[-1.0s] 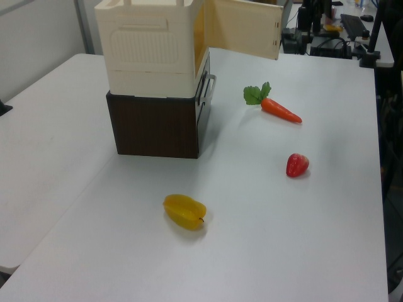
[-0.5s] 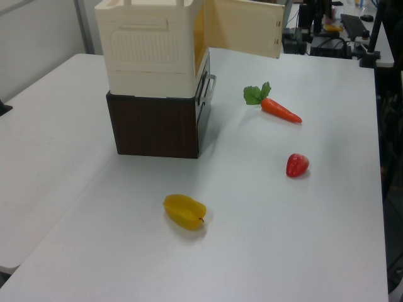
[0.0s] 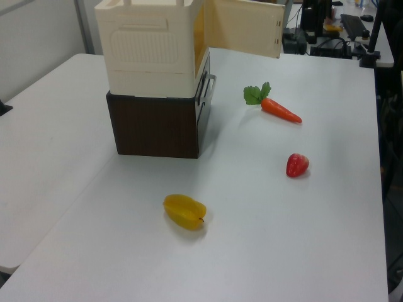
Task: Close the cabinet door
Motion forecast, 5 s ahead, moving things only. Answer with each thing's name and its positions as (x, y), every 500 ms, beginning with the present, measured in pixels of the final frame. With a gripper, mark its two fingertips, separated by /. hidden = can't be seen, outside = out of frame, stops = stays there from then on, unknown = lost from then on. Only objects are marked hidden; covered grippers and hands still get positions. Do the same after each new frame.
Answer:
cream cabinet door: (244, 26) (244, 26) (244, 26) (244, 26) (238, 29) (227, 32) (207, 34) (200, 34) stops
gripper: (320, 37)/(313, 44) (316, 43)/(316, 43) (292, 34)/(292, 35) (283, 31)/(283, 32) (267, 37)/(267, 37) (251, 42)/(251, 42) (217, 52)/(217, 52) (198, 62)/(198, 62) (200, 62)/(200, 63) (252, 55)/(251, 55) (284, 49)/(278, 55)

